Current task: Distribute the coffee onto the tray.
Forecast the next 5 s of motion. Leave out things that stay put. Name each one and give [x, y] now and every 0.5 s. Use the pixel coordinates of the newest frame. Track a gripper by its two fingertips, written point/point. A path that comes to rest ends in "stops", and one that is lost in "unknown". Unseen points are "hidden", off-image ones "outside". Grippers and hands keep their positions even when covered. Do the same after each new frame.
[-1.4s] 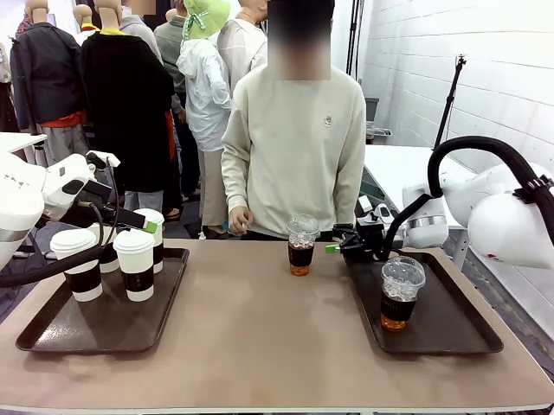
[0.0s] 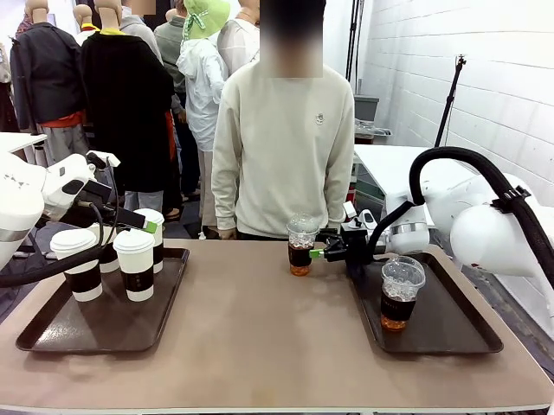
clear iced coffee cup: [301, 246] [301, 246] [301, 246] [301, 246] [307, 233] [337, 215] [358, 227] [371, 240] [378, 249] [377, 256] [377, 256]
robot's right gripper: [305, 239]/[310, 253] [299, 242]/[304, 255] [296, 244]/[302, 254] [296, 246]/[300, 252] [301, 235]/[305, 242] [330, 217]/[334, 223] [353, 228]/[358, 235] [365, 242]/[370, 250] [373, 249]/[377, 258] [372, 257]/[376, 266] [372, 256]/[378, 270]

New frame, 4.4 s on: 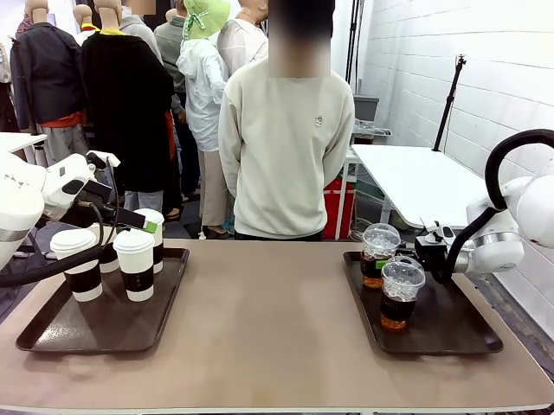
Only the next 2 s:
robot's right gripper: [372, 256]/[376, 265] [371, 257]/[377, 269] [380, 255]/[387, 270] [396, 257]/[402, 271] [398, 257]/[405, 272]

